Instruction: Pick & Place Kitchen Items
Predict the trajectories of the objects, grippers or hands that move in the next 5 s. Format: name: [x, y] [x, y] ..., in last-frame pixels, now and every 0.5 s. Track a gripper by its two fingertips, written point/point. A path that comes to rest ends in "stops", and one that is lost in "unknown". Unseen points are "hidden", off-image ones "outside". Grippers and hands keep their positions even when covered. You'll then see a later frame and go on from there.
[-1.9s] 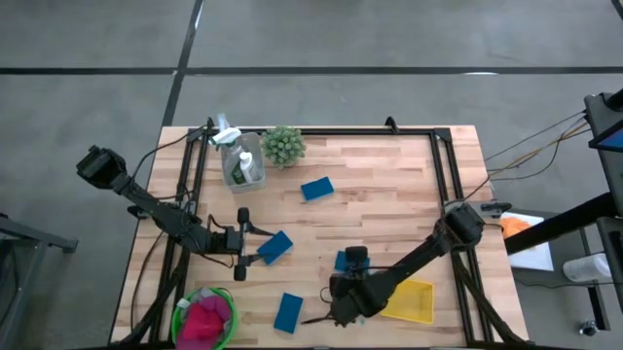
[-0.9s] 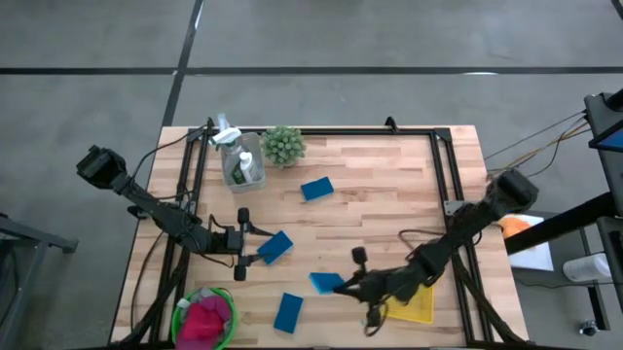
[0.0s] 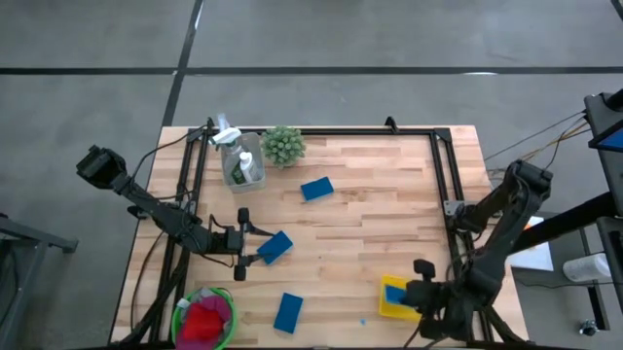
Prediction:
blue sponge: [400, 297] [401, 297] [401, 294] [400, 291] [398, 289] [395, 292] [396, 296] [398, 293] [395, 289] stops
robot's right gripper: [402, 302]/[402, 302] [400, 304]/[400, 304] [399, 300]/[400, 295] [400, 307]/[402, 288] [395, 309]/[398, 288] [398, 308]/[399, 295] [396, 299]/[396, 298] [399, 297]/[399, 296] [391, 297]/[391, 293] [392, 302]/[395, 277] [389, 306]/[392, 280]

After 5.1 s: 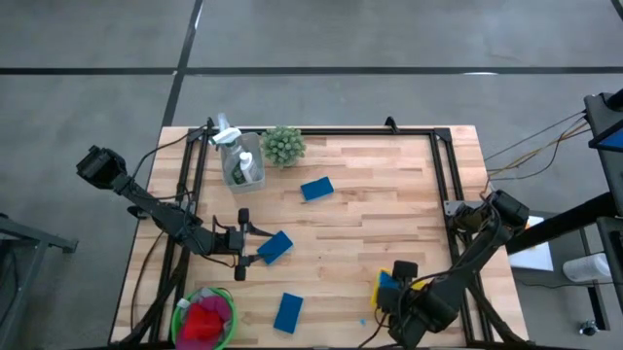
blue sponge: [391, 286] [389, 287] [387, 286] [386, 284] [386, 284] hidden hidden hidden hidden [394, 298] [394, 298]
robot's left gripper: [275, 237]/[274, 255] [275, 237]/[274, 255] [275, 237]/[274, 255] [275, 237]/[274, 255] [275, 237]/[274, 255] [275, 237]/[274, 255] [275, 237]/[274, 255] [275, 237]/[274, 255] [275, 237]/[274, 255] [278, 243]/[276, 261] [283, 249]/[280, 266]
robot's right gripper: [387, 308]/[390, 282] [386, 302]/[387, 287] [391, 292]/[391, 292] [398, 287]/[399, 280] [376, 265]/[376, 265] [376, 285]/[376, 285] [383, 290]/[383, 289] [384, 289]/[384, 289] [365, 275]/[366, 274] [324, 271]/[323, 253] [305, 243]/[304, 226]

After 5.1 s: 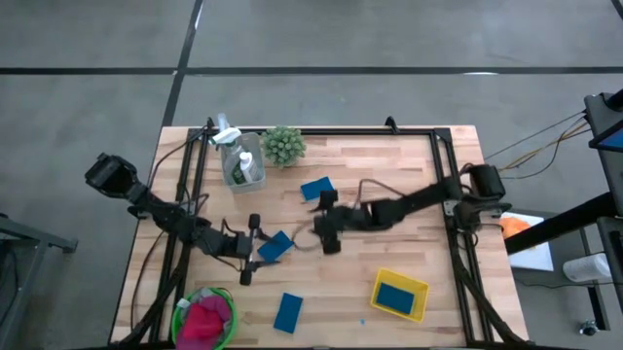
blue sponge: [316, 189] [316, 189] [317, 189] [321, 199] [325, 232] [326, 249] [325, 261] [327, 262] [328, 263] [325, 282] [334, 304]
robot's left gripper: [283, 245]/[281, 263] [286, 232]/[285, 249] stops
robot's right gripper: [308, 230]/[308, 215] [314, 199]/[314, 188] [319, 193]/[320, 184] [326, 207]/[326, 198] [334, 240]/[332, 231] [334, 262]/[332, 252] [332, 281]/[328, 270] [325, 282]/[322, 271] [325, 274]/[325, 274] [324, 296]/[324, 296] [341, 314]/[341, 314]

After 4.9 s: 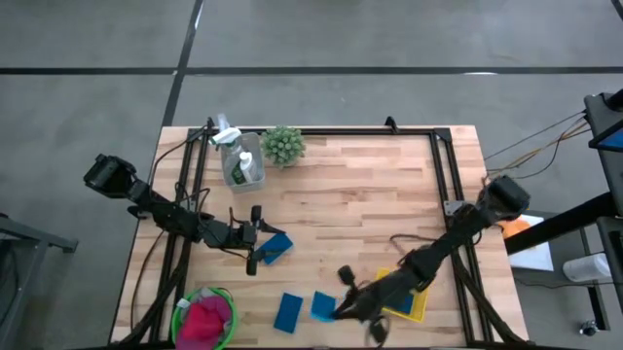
blue sponge: [325, 306] [369, 295] [391, 294] [396, 290] [395, 286] [393, 283] [391, 279] [389, 278] [385, 281] [391, 283] [394, 284]
robot's right gripper: [331, 320]/[331, 320] [379, 304]/[379, 304] [395, 303]/[395, 303] [393, 300]/[393, 300] [388, 295]/[388, 295] [388, 296]/[389, 284] [387, 302]/[389, 279] [390, 293]/[392, 275] [377, 287]/[379, 273] [364, 275]/[364, 275] [379, 280]/[379, 279]

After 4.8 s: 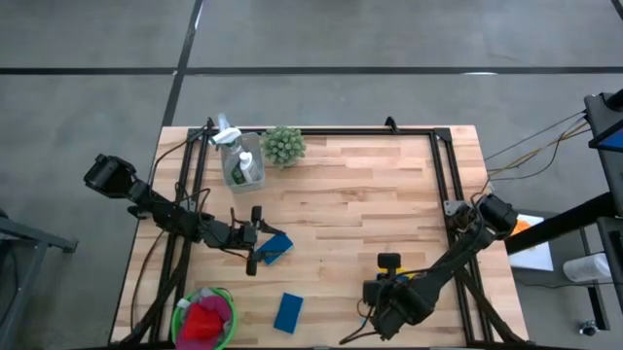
blue sponge: [394, 284] hidden hidden hidden [415, 284] stops
blue sponge: [274, 247] [274, 247] [274, 247] [274, 247] [274, 247] [274, 247] [274, 247] [275, 247] [279, 248] [291, 253] [303, 257]
yellow plastic basket: [399, 289] [402, 289] [411, 290] [420, 291] stops
robot's left gripper: [286, 235]/[284, 252] [286, 235]/[284, 252] [286, 235]/[284, 252] [286, 235]/[284, 252] [286, 235]/[284, 252] [285, 244]/[285, 260] [272, 237]/[274, 252] [271, 237]/[275, 250] [276, 240]/[277, 245] [286, 244]/[286, 244] [303, 251]/[303, 251]
robot's right gripper: [376, 282]/[376, 282] [378, 278]/[378, 277] [384, 278]/[384, 278] [394, 278]/[394, 278] [403, 279]/[403, 279] [355, 273]/[356, 270] [355, 283]/[361, 263] [357, 285]/[361, 265] [357, 285]/[361, 265] [352, 289]/[356, 269] [326, 308]/[326, 285]

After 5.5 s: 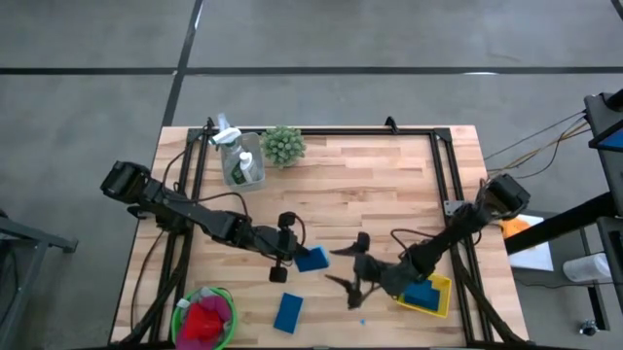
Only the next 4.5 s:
blue sponge: [311, 259] [313, 258] [314, 258] [320, 265] [346, 279] [380, 289] [408, 289] [426, 290] [429, 291] hidden
robot's left gripper: [309, 252]/[309, 252] [311, 252]/[311, 252] [311, 254]/[311, 255] [313, 264]/[311, 271] [298, 269]/[294, 276] stops
robot's right gripper: [327, 277]/[330, 256] [322, 269]/[325, 249] [320, 257]/[321, 256] [327, 262]/[327, 262] [350, 281]/[350, 281] [394, 294]/[394, 294] [421, 290]/[421, 290] [447, 294]/[447, 294] [432, 291]/[432, 290] [425, 293]/[424, 291]

